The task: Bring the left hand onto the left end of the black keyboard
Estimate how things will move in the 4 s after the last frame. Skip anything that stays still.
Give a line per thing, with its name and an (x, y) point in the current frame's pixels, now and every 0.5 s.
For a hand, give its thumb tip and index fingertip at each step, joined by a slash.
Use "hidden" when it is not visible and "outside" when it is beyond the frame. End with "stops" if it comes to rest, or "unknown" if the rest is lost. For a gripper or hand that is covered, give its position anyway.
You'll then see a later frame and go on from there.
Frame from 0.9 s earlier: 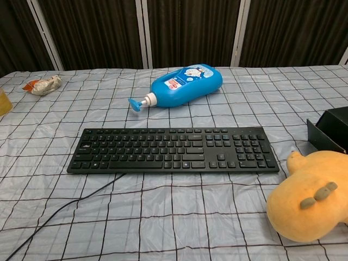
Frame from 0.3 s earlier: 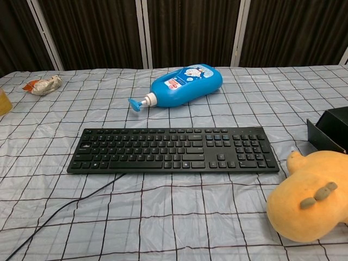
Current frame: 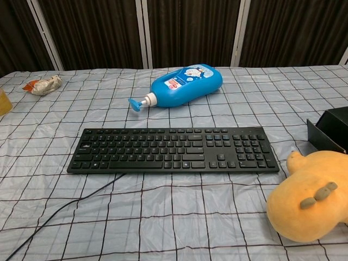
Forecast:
left robot hand: outside (0, 92)/(17, 77) (22, 140)/(67, 129) (74, 160)/(107, 154) (80, 167)/(107, 158) (79, 167)/(107, 158) (80, 169)/(108, 159) (83, 163)/(111, 154) (86, 151)/(116, 144)

